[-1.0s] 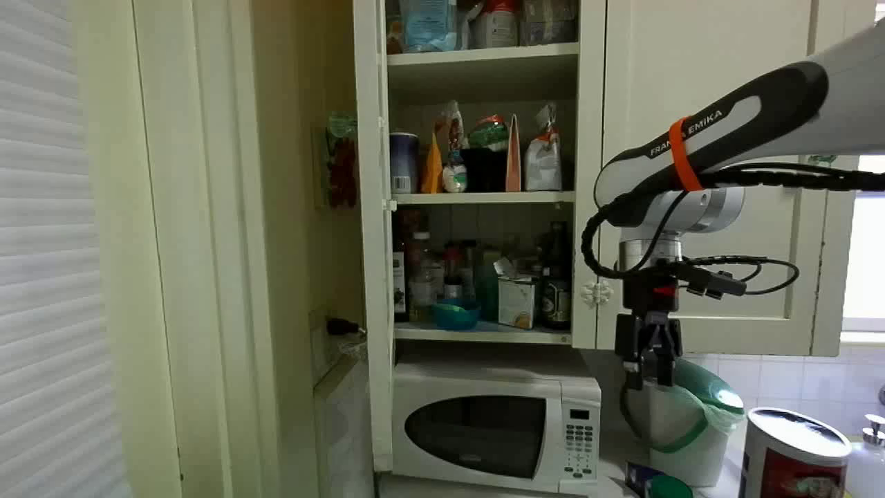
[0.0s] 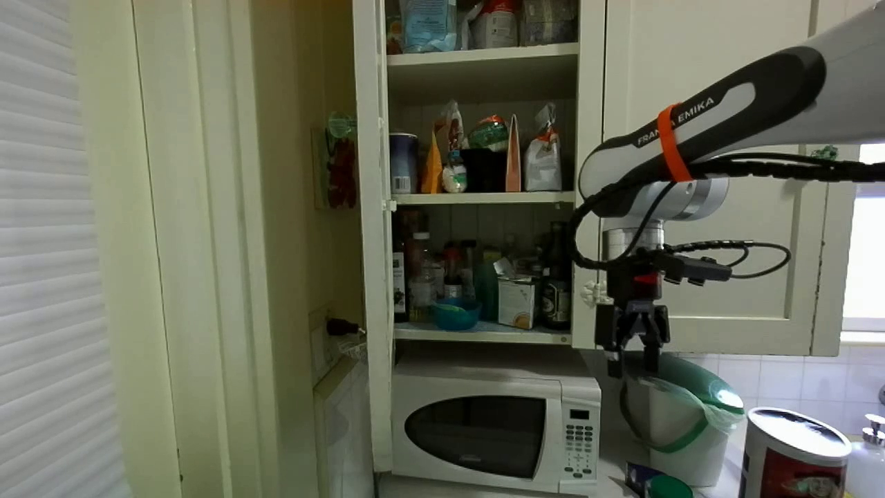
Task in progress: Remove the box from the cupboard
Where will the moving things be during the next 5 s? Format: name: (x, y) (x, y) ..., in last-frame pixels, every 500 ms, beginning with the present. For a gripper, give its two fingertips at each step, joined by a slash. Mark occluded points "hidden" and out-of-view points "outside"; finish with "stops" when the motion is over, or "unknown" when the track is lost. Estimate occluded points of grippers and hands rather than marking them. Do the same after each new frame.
pink and white coffee box: (513, 155) (513, 155) (513, 155) (513, 155) (513, 155) (513, 155) (513, 155) (513, 155) (510, 148) (505, 135) (501, 122)
gripper: (650, 373)/(618, 379) (589, 283)/(542, 290) (570, 167)/(521, 172) (564, 151)/(515, 156) (544, 126)/(497, 128) (544, 117)/(500, 120) (527, 115)/(503, 116) (527, 113)/(506, 114) (514, 113)/(513, 113) (513, 79)/(512, 79) (496, 57)/(494, 57)

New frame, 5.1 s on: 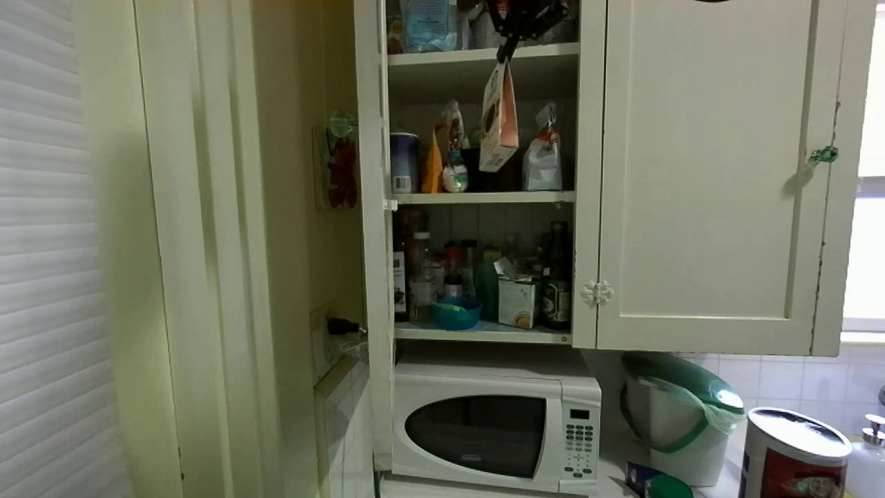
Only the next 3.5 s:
pink and white coffee box: (499, 119) (507, 167) (515, 216) (508, 273) (515, 350) (529, 411) (517, 413) (507, 414)
gripper: (505, 62)/(503, 61) (522, 140)/(520, 140) (522, 184)/(521, 184) (502, 222)/(500, 222) (511, 296)/(509, 296) (524, 352)/(522, 353) (521, 352)/(519, 352) (502, 365)/(501, 365)

